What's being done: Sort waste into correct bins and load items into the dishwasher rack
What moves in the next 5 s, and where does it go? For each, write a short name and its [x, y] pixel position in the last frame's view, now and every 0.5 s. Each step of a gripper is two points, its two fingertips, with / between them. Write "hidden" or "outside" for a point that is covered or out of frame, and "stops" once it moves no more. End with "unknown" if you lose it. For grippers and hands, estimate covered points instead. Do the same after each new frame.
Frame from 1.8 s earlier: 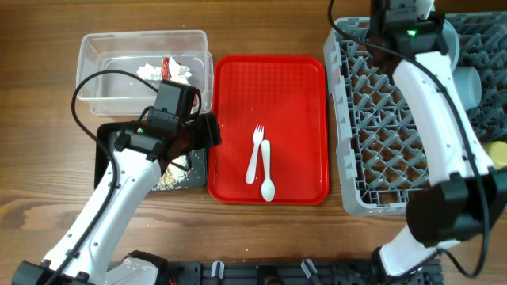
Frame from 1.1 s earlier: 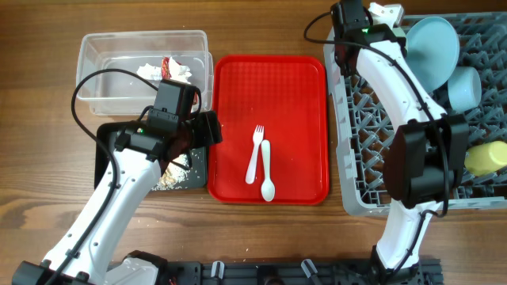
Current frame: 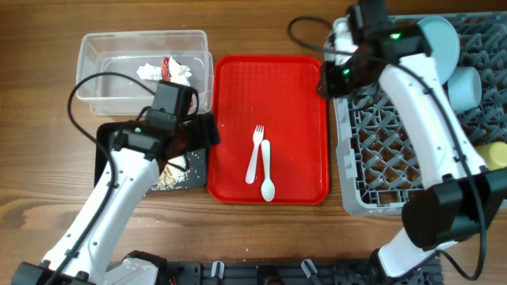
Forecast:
white plastic spoon: [267, 170] [267, 170] [276, 169] [303, 148] [350, 132] hidden hidden hidden hidden hidden hidden
white plastic fork: [254, 154] [254, 154] [254, 154] [254, 154] [254, 154] [254, 154] [254, 154] [254, 154] [275, 161] [280, 161] [285, 167]
left gripper: [167, 111]/[209, 118] [138, 109]/[178, 115] stops
right gripper: [326, 79]/[353, 76] [260, 163]/[277, 162] [270, 164]/[281, 163] [298, 144]/[307, 144] [345, 128]/[354, 126] [353, 133]/[368, 131] [307, 134]/[324, 133] [250, 134]/[268, 134] [269, 137]/[280, 137] [279, 139]/[289, 140] [278, 143]/[287, 142]

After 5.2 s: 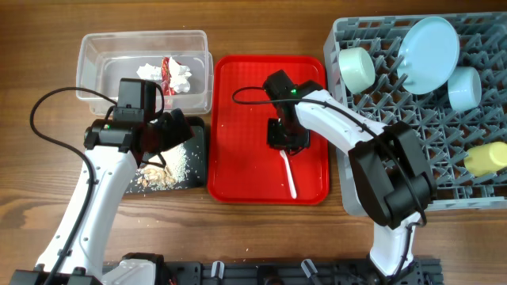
white plastic fork: [288, 169] [330, 142] [370, 148] [365, 142] [361, 135] stops
left gripper: [138, 108]/[178, 113] [138, 108]/[178, 113] [138, 108]/[178, 113] [148, 118]/[189, 124] [159, 128]/[199, 135] [146, 155]/[187, 164] [143, 161]/[184, 170] [143, 161]/[184, 170] [143, 161]/[184, 170] [143, 161]/[184, 170] [141, 158]/[183, 165]
right gripper: [277, 145]/[286, 143] [323, 116]/[332, 116] [360, 120]/[370, 118] [351, 116]/[370, 115] [342, 112]/[369, 111] [353, 144]/[393, 140] [355, 152]/[397, 146] [356, 144]/[406, 141] [353, 146]/[401, 144] stops

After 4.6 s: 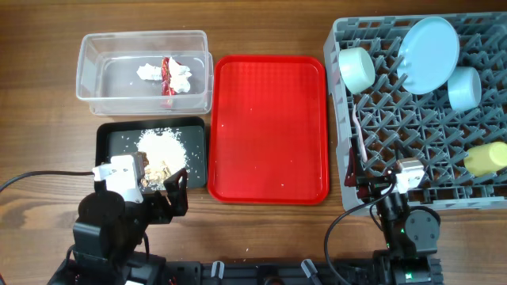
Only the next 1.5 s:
left gripper: [143, 161]/[184, 170] [141, 157]/[183, 164] [139, 154]/[182, 158] [138, 150]/[181, 152]

